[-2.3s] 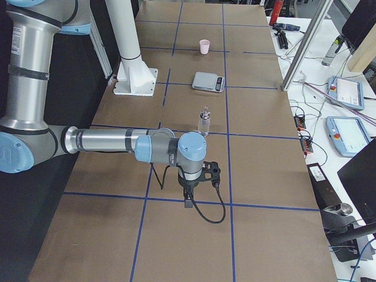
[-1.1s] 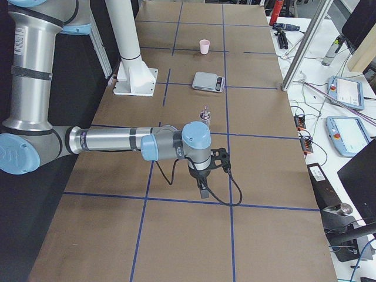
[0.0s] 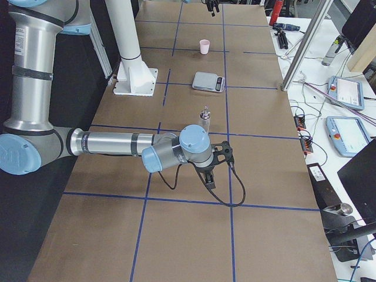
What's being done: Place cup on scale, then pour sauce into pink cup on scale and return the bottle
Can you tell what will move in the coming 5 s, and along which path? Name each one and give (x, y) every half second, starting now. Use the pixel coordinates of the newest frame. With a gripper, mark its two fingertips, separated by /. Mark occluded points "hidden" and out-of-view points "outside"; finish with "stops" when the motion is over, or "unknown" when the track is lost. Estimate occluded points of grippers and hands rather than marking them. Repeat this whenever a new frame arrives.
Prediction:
pink cup: (204, 46) (204, 46) (204, 46) (204, 47) (204, 48) (204, 56) (204, 65) (204, 72) stops
right gripper: (213, 16)/(218, 12) (211, 29)/(213, 26) (209, 39)/(210, 36) (206, 43)/(207, 40) (204, 45)/(204, 42) (204, 53)/(204, 50) (204, 61)/(204, 58) (204, 68)/(204, 65) (205, 69)/(205, 66) (206, 70)/(206, 67) (208, 65)/(209, 59)

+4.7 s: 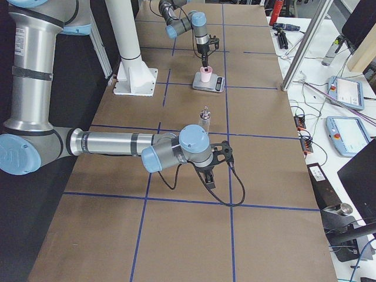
left gripper: (211, 188)/(211, 184) (214, 182)/(213, 178) (204, 149)/(204, 145) (192, 112)/(194, 110) (188, 108)/(193, 107) (187, 110)/(192, 106) (191, 121)/(194, 107) (195, 124)/(198, 110) (198, 126)/(201, 112) (202, 128)/(204, 114) (204, 129)/(206, 115)
right gripper: (206, 70)/(206, 67) (209, 61)/(212, 55) outside outside outside outside outside outside outside outside outside

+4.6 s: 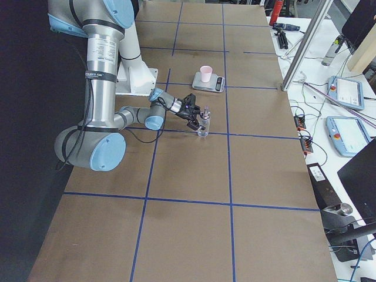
clear glass sauce bottle: (204, 123) (204, 123) (204, 123) (205, 122) (206, 121) (210, 114) (214, 107) (216, 103) (219, 98) (220, 92) (221, 88)
left gripper: (202, 129)/(204, 115) (204, 129)/(206, 115) (206, 129)/(208, 116) (207, 127)/(209, 116) (209, 125)/(210, 116) (213, 117)/(213, 108) (218, 110)/(217, 100) (221, 104)/(220, 95) (223, 97)/(221, 90) (225, 89)/(221, 84) (226, 83)/(220, 78)

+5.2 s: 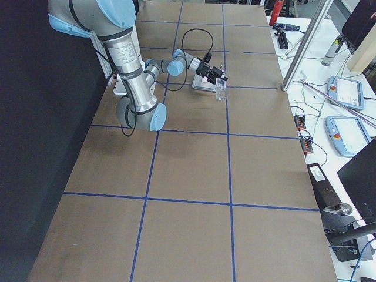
clear glass sauce bottle: (221, 86) (220, 82) (218, 79) (216, 77) stops
left gripper: (226, 80)/(220, 76) (224, 74)/(217, 71) (222, 70)/(214, 69) (219, 67)/(212, 68) stops

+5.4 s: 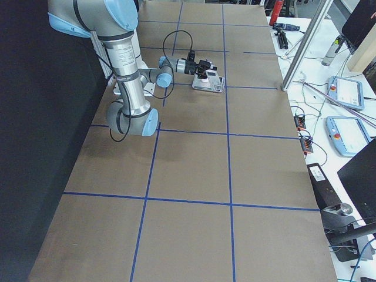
clear glass sauce bottle: (213, 78) (211, 72) (209, 68) (210, 75) (209, 85) (207, 96) (206, 104) (207, 108) (207, 111) (208, 113) (208, 115)
left gripper: (216, 69)/(209, 68) (215, 67)/(208, 64) (214, 66)/(208, 62) (215, 75)/(212, 68) (213, 87)/(211, 79) (211, 99)/(210, 91) (210, 107)/(210, 98) (210, 111)/(211, 102) (211, 114)/(211, 105) (211, 116)/(212, 107) (211, 118)/(212, 109)

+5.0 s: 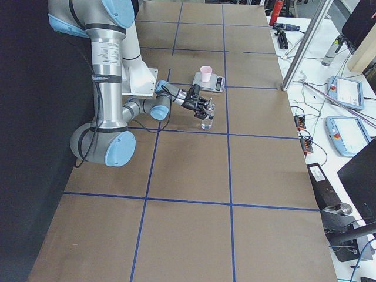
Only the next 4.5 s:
left gripper: (211, 118)/(212, 109) (211, 118)/(212, 109) (211, 118)/(212, 109) (211, 119)/(212, 110) (210, 119)/(211, 109) (210, 120)/(211, 108) (209, 120)/(210, 106) (207, 117)/(208, 104) (202, 121)/(203, 108) (197, 127)/(199, 114)

